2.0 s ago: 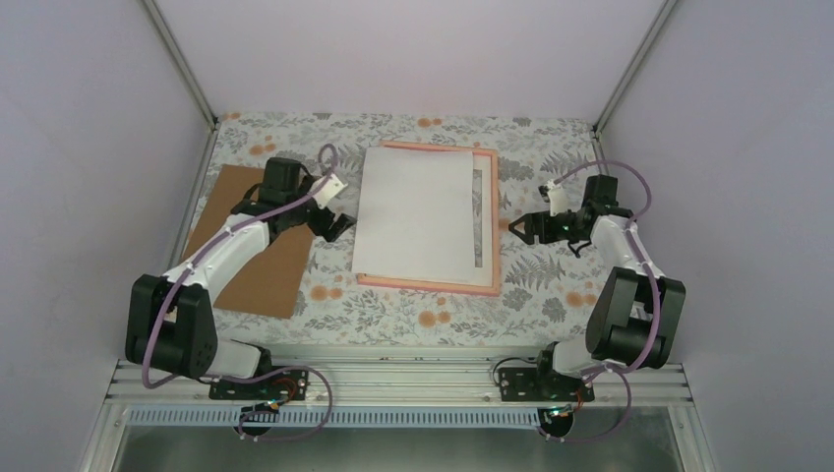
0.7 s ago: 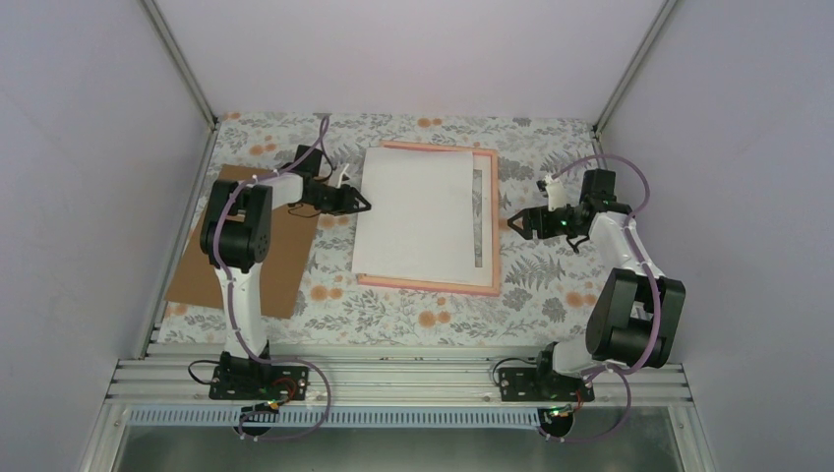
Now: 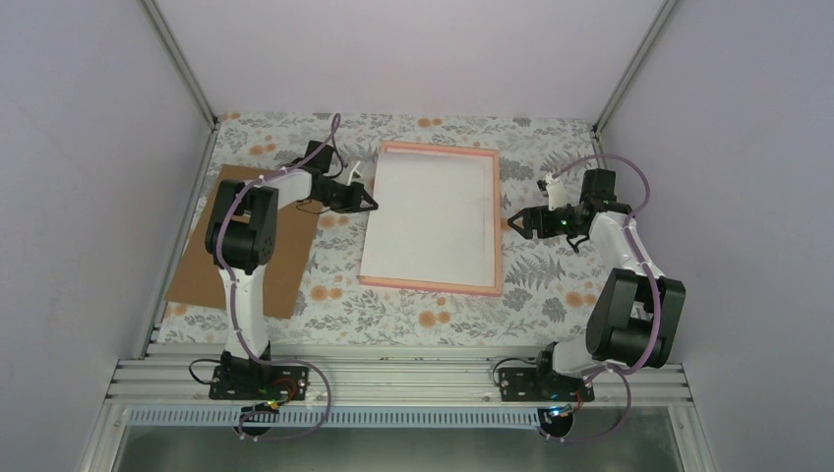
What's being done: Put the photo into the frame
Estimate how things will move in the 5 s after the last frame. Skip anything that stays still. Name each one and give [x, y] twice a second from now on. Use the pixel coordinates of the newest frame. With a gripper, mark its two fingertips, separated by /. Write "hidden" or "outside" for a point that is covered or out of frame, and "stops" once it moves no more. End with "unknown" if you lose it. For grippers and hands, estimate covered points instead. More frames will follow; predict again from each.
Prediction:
white photo sheet: [431, 216] [428, 212] [434, 206] [445, 204] [448, 203] [445, 209] [442, 218] stops
robot's left gripper: [377, 207]/[377, 207] [379, 196]/[380, 196] [401, 190]/[401, 190] [411, 200]/[411, 200] [419, 195]/[420, 195] [404, 202]/[404, 202] [393, 211]/[394, 211] [383, 201]/[398, 205] [371, 179]/[388, 191] [301, 209]/[321, 220] [227, 233]/[252, 240]
robot's right gripper: [509, 221]/[534, 217] [509, 221]/[534, 217] [509, 221]/[534, 217] [510, 222]/[535, 218] [513, 224]/[539, 220] [514, 224]/[541, 220] [514, 225]/[540, 221] [514, 225]/[540, 221] [511, 221]/[536, 217] [477, 217]/[500, 207] [414, 244]/[428, 224]

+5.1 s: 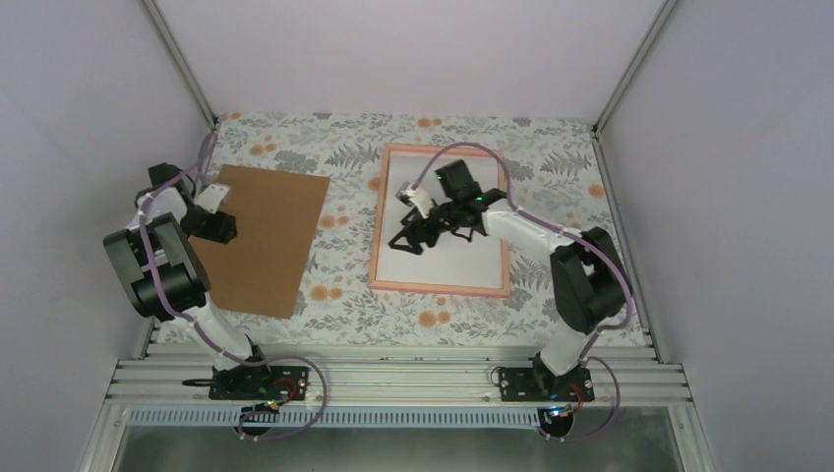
white photo sheet: [442, 219] [442, 219] [442, 219] [453, 216] [463, 213] [468, 211] stops
pink wooden picture frame: [440, 218] [440, 218] [440, 218] [452, 215] [463, 212] [468, 210] stops
brown backing board: [253, 239] [253, 239] [254, 240] [271, 246] [293, 246] [315, 241] [327, 239] [327, 241] [324, 239] [325, 235] [342, 236]
robot's left gripper: [210, 228]/[236, 234] [195, 221]/[220, 223] [196, 223]/[221, 226] [212, 233]/[235, 235] [248, 230]/[267, 230] [262, 224]/[281, 224] [266, 235]/[284, 232] [260, 237]/[278, 233] [263, 235]/[281, 232] [267, 228]/[282, 227] [291, 232]/[303, 232]
robot's right gripper: [389, 245]/[402, 224] [340, 253]/[352, 233] [322, 255]/[342, 244] [337, 244]/[360, 241] [348, 232]/[369, 238] [357, 194]/[378, 200] [360, 215]/[387, 225] [365, 214]/[394, 226] [358, 219]/[387, 232] [357, 217]/[382, 227] [376, 195]/[401, 204]

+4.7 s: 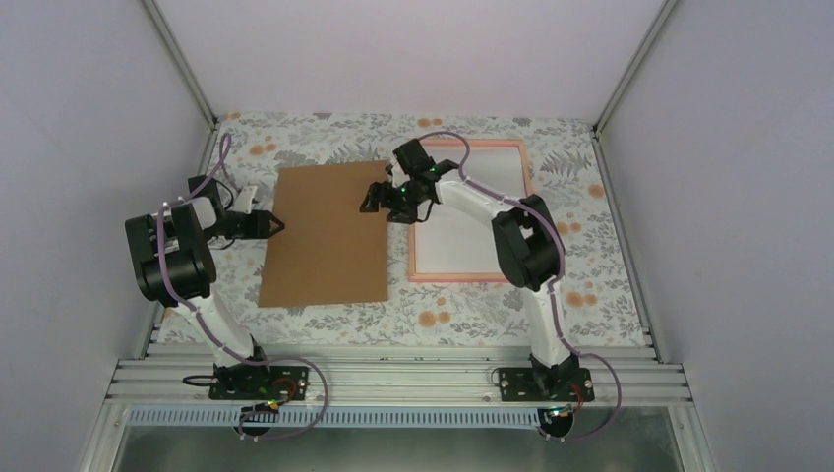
brown backing board: [328, 233] [353, 237] [369, 240] [369, 240] [369, 239] [369, 225] [367, 159] [381, 87] [411, 123] [435, 160] [426, 200]
robot's left gripper: [272, 228]/[285, 227] [304, 236]/[316, 235] [306, 235]/[318, 234] [306, 236]/[318, 234] [308, 235]/[319, 233] [311, 235]/[321, 233] [266, 172]/[292, 173] [189, 84]/[228, 87] [237, 89]/[262, 94] [285, 104]/[296, 104] [319, 169]/[324, 164]
robot's right gripper: [359, 210]/[385, 219] [396, 205]/[421, 214] [419, 216]/[440, 225] [416, 224]/[431, 232] [414, 228]/[423, 234] [403, 221]/[408, 227] [399, 180]/[399, 180] [423, 104]/[424, 102] [460, 168]/[460, 167] [459, 194]/[459, 194] [450, 254]/[450, 253]

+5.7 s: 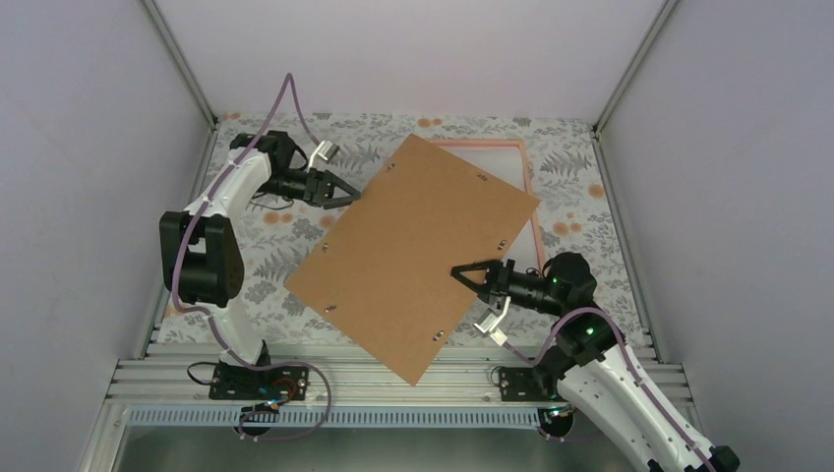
white photo sheet: [472, 210] [472, 210] [472, 210] [472, 210] [472, 210] [472, 210] [472, 210] [440, 216] [424, 219] stops
pink wooden picture frame: [472, 209] [472, 209] [472, 209] [472, 209] [472, 209] [472, 209] [472, 209] [440, 215] [424, 219] stops
brown backing board: [413, 256] [413, 257] [405, 228] [384, 174] [386, 150] [372, 152] [365, 154] [383, 179] [402, 189] [414, 196] [420, 205]
robot's left gripper: [361, 199]/[360, 196] [369, 208]/[369, 207] [359, 186]/[359, 186] [337, 143]/[337, 143] [337, 131]/[337, 131] [324, 135]/[324, 134] [319, 136]/[319, 136] [333, 166]/[333, 166] [359, 162]/[359, 162] [373, 173]/[373, 173] [382, 179]/[382, 179]
robot's right gripper: [453, 272]/[453, 272] [453, 274]/[453, 272] [470, 274]/[469, 243] [483, 259]/[499, 217] [522, 186]/[549, 176] [530, 190]/[547, 195] [522, 196]/[535, 202] [497, 205]/[508, 213] [487, 212]/[496, 220] [495, 212]/[505, 220] [495, 212]/[505, 221]

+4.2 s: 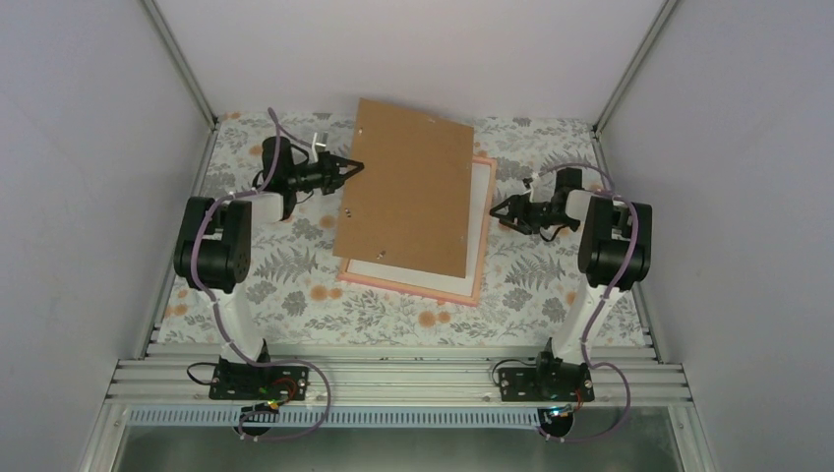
brown backing board: [408, 189] [417, 199] [422, 207] [425, 212] [426, 216] [426, 218] [427, 221] [423, 223] stops
robot's left gripper: [363, 167]/[363, 166] [377, 174]/[377, 174] [382, 181]/[382, 181] [385, 186]/[386, 185] [386, 195]/[388, 192] [381, 195]/[398, 190] [370, 200]/[401, 208] [339, 187]/[372, 196] [327, 188]/[355, 207] [339, 213]/[364, 239] [345, 218]/[371, 243]
robot's right gripper: [491, 212]/[501, 220] [495, 212]/[505, 220] [495, 212]/[505, 221] [495, 212]/[505, 221] [495, 214]/[505, 223] [494, 216]/[503, 225] [496, 211]/[506, 220] [484, 202]/[494, 209] [478, 192]/[491, 196] [445, 231]/[454, 225] [422, 252]/[429, 244]

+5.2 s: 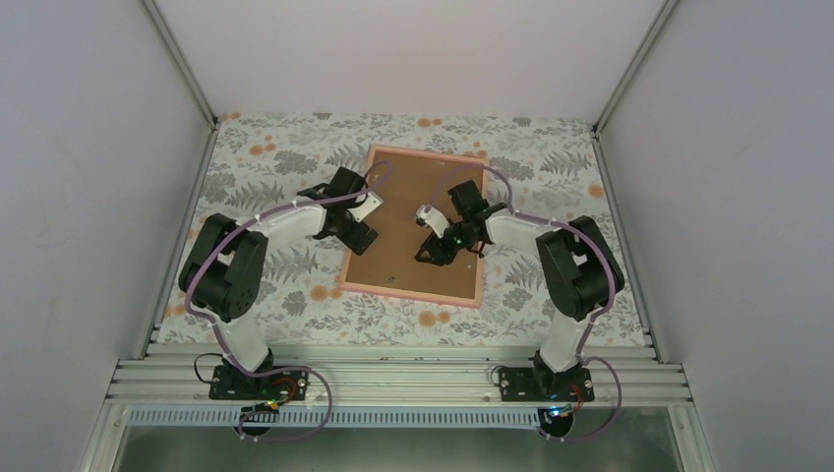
robot's left gripper: [342, 219]/[369, 243] [338, 219]/[364, 244] [335, 218]/[356, 244] [365, 218]/[375, 251] [380, 265]/[379, 294] [386, 277]/[381, 303] [393, 283]/[387, 298] [386, 289]/[380, 301] [386, 204]/[388, 222] [378, 263]/[377, 278] [385, 270]/[383, 284]

